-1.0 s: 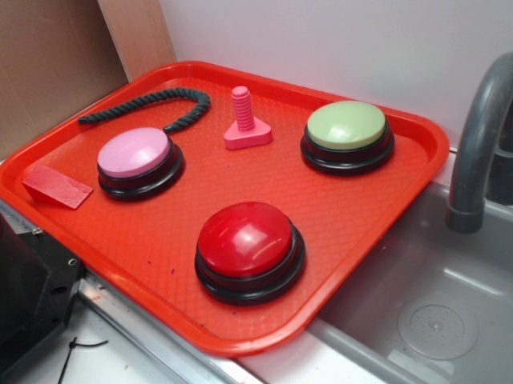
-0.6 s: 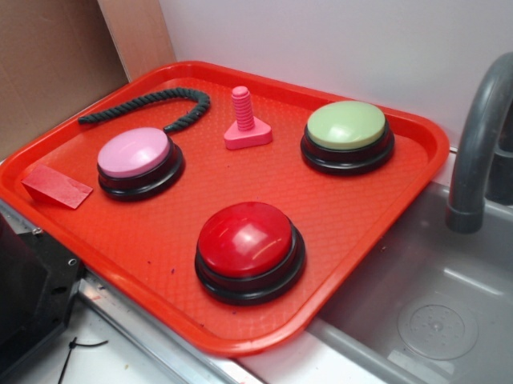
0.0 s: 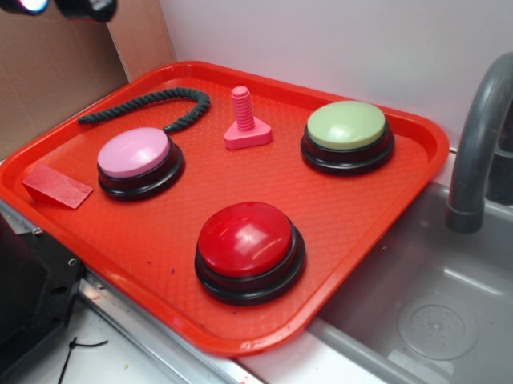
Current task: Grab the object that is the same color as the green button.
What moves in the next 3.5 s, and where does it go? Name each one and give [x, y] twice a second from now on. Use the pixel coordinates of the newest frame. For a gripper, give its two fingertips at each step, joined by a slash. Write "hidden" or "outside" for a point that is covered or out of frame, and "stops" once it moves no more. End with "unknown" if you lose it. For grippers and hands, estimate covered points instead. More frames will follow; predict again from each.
robot's right gripper: [46, 15]/[101, 19] [102, 34]/[163, 29] [143, 66]/[199, 54] [164, 93]/[215, 77] [182, 112]/[230, 98] [194, 110]/[227, 100] [202, 110]/[219, 106] [210, 95]/[224, 92]

